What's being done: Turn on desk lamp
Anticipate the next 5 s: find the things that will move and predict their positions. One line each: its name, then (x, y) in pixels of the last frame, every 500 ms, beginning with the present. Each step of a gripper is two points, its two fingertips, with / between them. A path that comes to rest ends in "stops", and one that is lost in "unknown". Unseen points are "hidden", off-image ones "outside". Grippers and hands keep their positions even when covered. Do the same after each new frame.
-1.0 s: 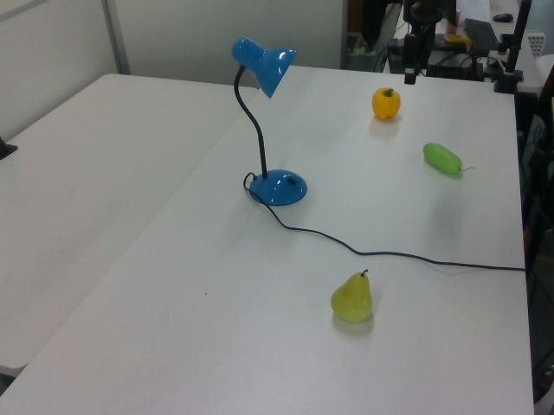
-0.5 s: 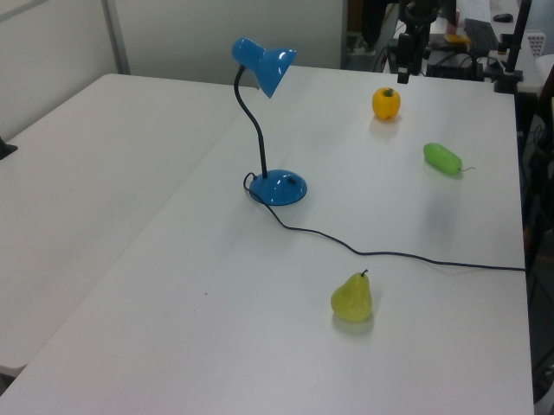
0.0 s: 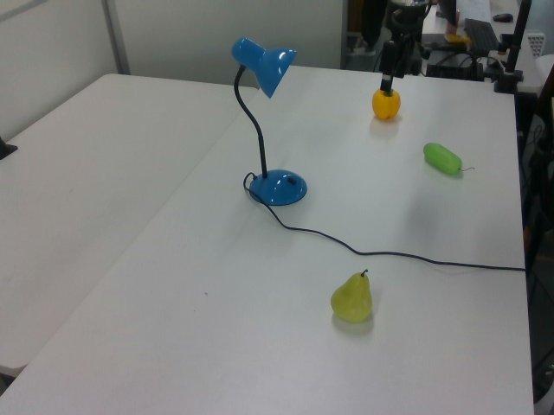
gripper: (399, 79)/(387, 91) (379, 95)/(375, 99) (343, 114)/(343, 114) (325, 125)/(325, 125) (304, 146)/(304, 146) (294, 160)/(294, 160) (287, 165)/(287, 166) (289, 173)/(289, 173) (294, 179)/(294, 179) stops

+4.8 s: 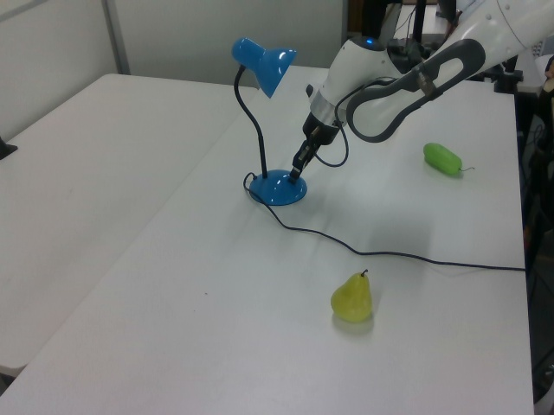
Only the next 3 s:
gripper: (294, 177)/(294, 178) (291, 180)/(291, 180) (289, 180)/(289, 180) (286, 180)/(285, 181) (283, 180)/(282, 180) (289, 164)/(289, 164) (340, 136)/(335, 140)

